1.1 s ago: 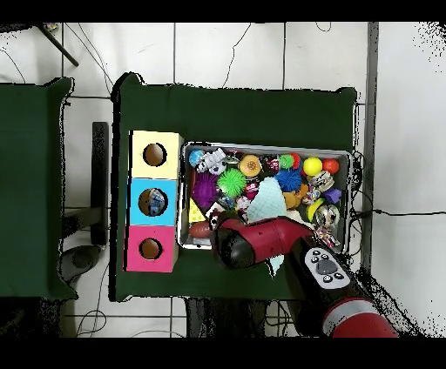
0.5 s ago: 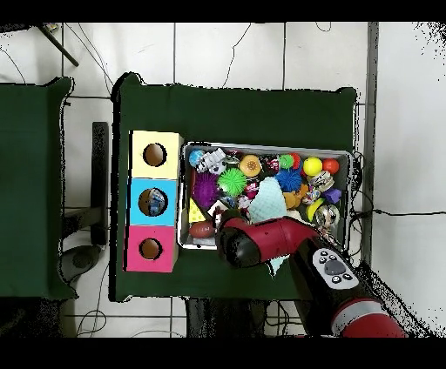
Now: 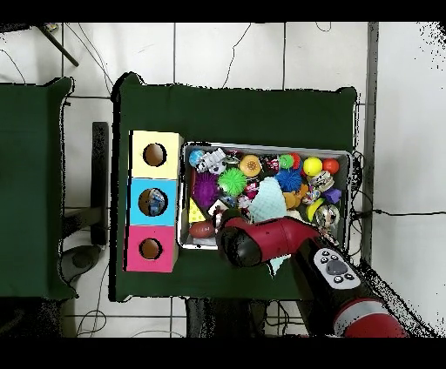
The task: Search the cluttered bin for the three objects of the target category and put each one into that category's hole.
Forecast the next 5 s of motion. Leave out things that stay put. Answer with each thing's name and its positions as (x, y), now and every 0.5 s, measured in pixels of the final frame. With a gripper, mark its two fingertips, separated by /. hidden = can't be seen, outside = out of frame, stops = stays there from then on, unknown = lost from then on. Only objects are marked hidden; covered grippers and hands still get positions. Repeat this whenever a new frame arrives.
blue and silver wrapped candy: (230, 202) (231, 200) (231, 198) (232, 197) (232, 196) (232, 196) (233, 196) (234, 196) (231, 196) (220, 198) (220, 195)
gripper: (223, 207)/(236, 206) (224, 205)/(236, 204) (224, 203)/(236, 202) (224, 202)/(237, 201) (224, 201)/(236, 201) (225, 202)/(238, 202) (226, 202)/(239, 201) (231, 199)/(244, 198) (230, 197)/(243, 196) (215, 206)/(228, 203) (217, 197)/(230, 195)

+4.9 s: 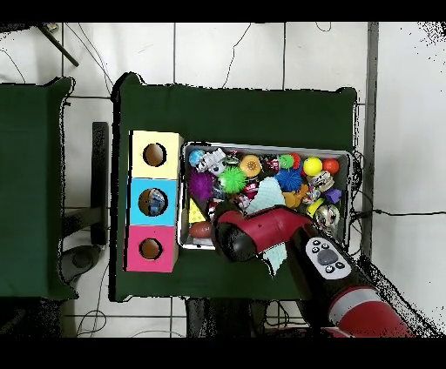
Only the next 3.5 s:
green spiky ball: (232, 180) (234, 179) (234, 179) (234, 179) (231, 184) (231, 190) (231, 193) (230, 194)
blue and silver wrapped candy: (219, 195) (222, 194) (223, 195) (222, 196) (223, 202) (227, 210) (226, 218) (224, 221)
gripper: (217, 197)/(230, 195) (222, 194)/(232, 192) (226, 194)/(230, 193) (226, 196)/(230, 196) (229, 209)/(234, 209) (235, 218)/(239, 218) (233, 224)/(237, 223) (229, 235)/(233, 234)

